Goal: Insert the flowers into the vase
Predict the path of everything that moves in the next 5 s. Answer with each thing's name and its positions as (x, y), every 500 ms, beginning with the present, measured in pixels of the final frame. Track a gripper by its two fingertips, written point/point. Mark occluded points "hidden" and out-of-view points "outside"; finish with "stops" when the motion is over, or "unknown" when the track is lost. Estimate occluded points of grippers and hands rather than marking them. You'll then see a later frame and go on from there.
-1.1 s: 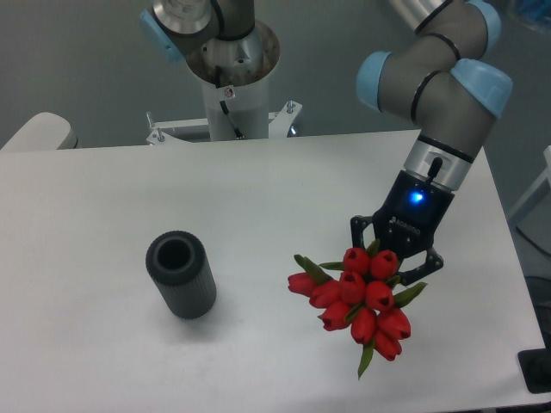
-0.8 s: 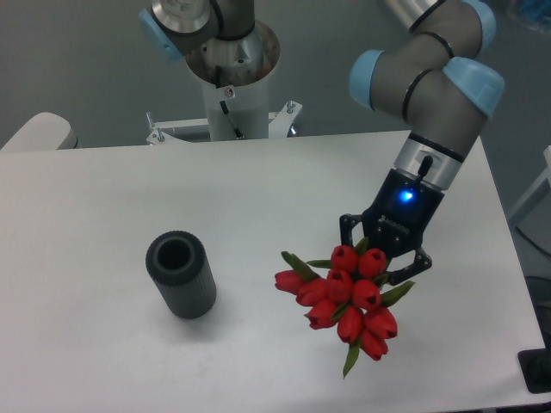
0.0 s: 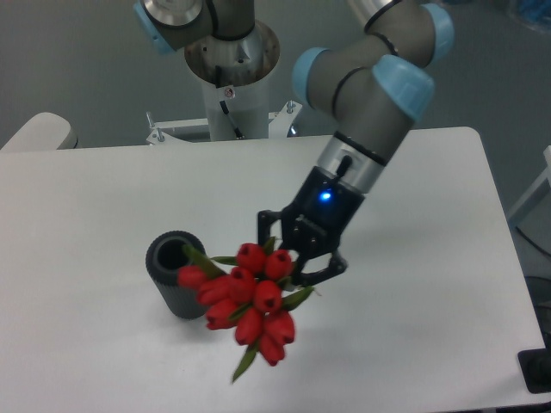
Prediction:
red tulip bouquet: (251, 298) (208, 282) (180, 232) (139, 207) (114, 203) (110, 213) (121, 229) (129, 239) (146, 250) (155, 256) (155, 256)
gripper: (273, 301)/(260, 292) (221, 292)/(208, 281) (195, 257)/(182, 244) (153, 238)/(142, 225) (129, 230)/(120, 218) (132, 239)/(124, 227) (144, 251)/(137, 240) (147, 257)/(140, 246) (159, 264)/(147, 245) (188, 273)/(156, 227) (209, 267)/(174, 224)

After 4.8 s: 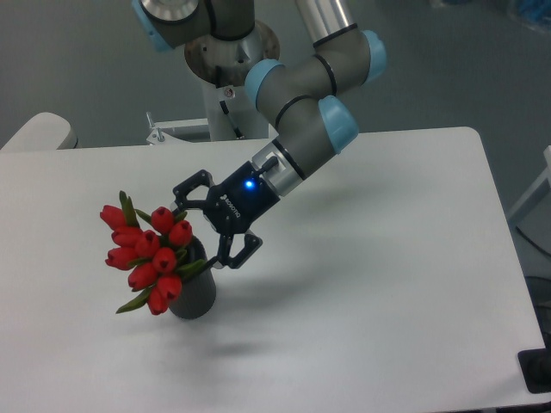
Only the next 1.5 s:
gripper: (197, 272)/(164, 227) (240, 258)/(201, 217) (331, 257)/(282, 227) (408, 252)/(361, 227)

